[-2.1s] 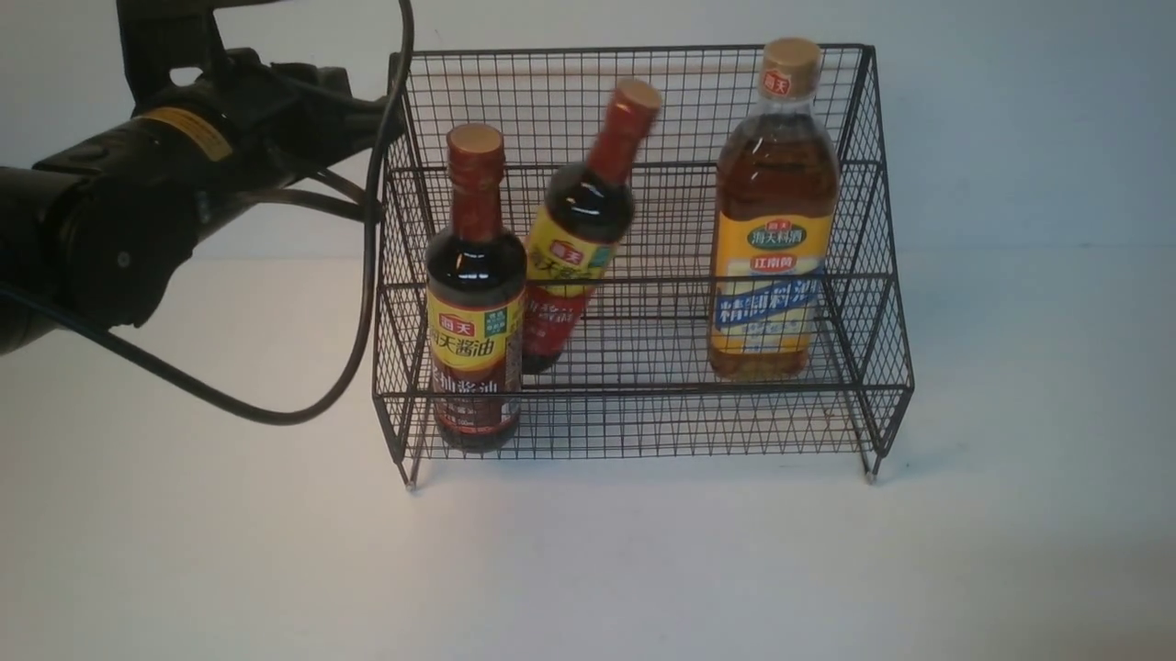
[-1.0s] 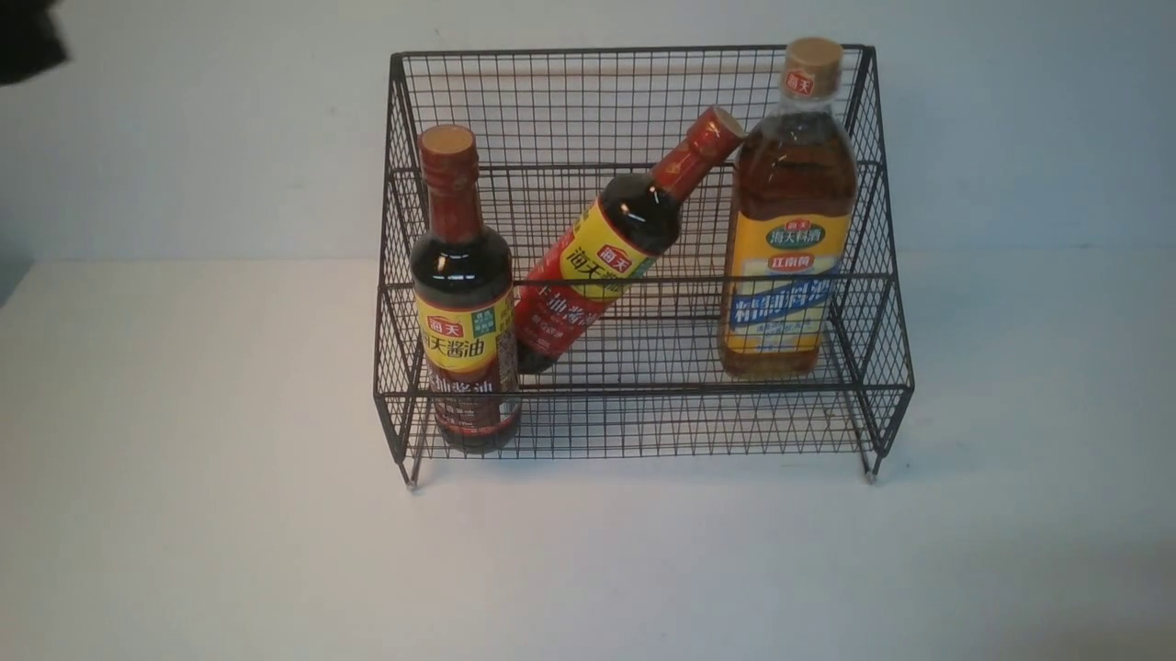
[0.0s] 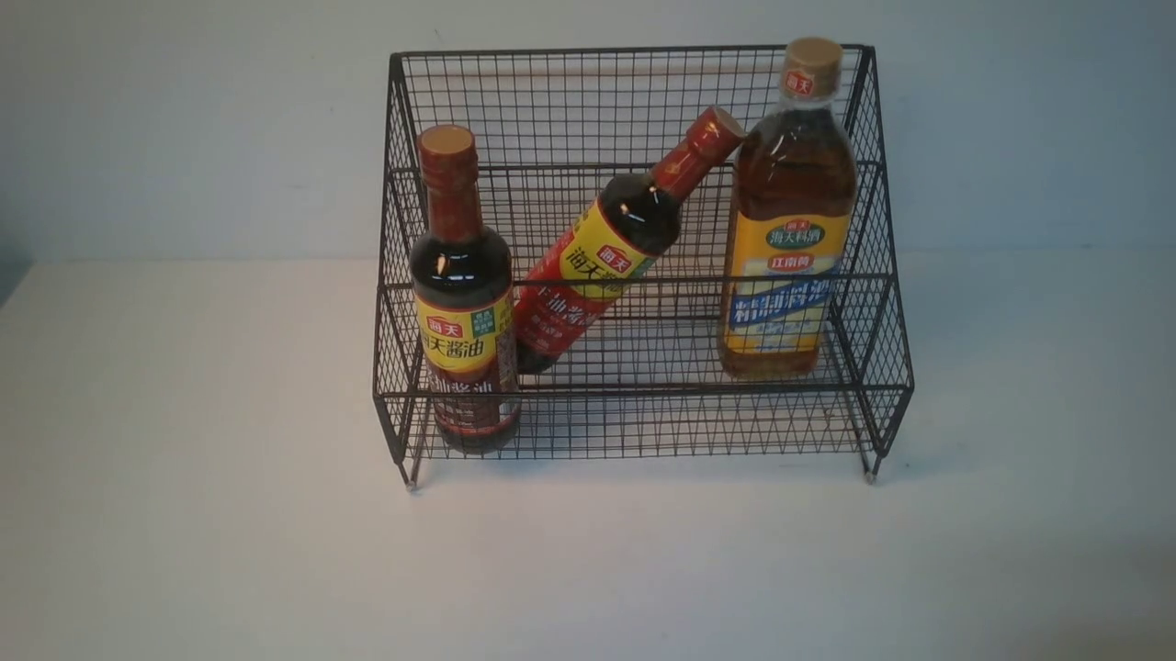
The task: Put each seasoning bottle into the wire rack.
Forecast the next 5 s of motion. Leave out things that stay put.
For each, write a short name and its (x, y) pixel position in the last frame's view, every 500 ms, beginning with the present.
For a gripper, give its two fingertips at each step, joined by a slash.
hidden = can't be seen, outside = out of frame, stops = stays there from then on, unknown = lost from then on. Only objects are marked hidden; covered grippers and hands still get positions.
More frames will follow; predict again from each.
robot's left gripper: outside outside outside outside outside outside outside outside (707, 86)/(723, 97) (696, 130)/(731, 175) (708, 151)/(744, 194)

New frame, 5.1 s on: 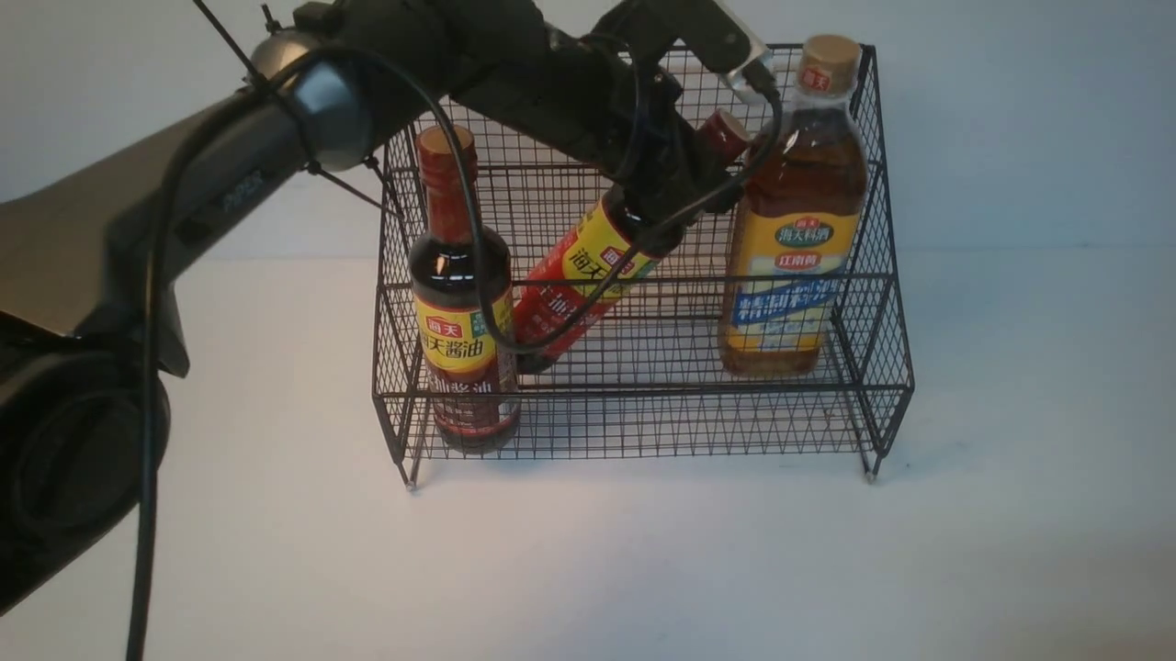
soy sauce bottle with red and yellow label: (614, 253) (589, 246) (546, 235) (522, 233) (512, 232) (508, 231) (506, 231) (522, 237) stops
robot's left gripper: (712, 155)/(746, 195) (696, 140)/(717, 165) (580, 116)/(601, 136) (530, 113)/(551, 131) (505, 114)/(528, 129) (504, 113)/(528, 130) (477, 57)/(518, 85) outside outside outside outside

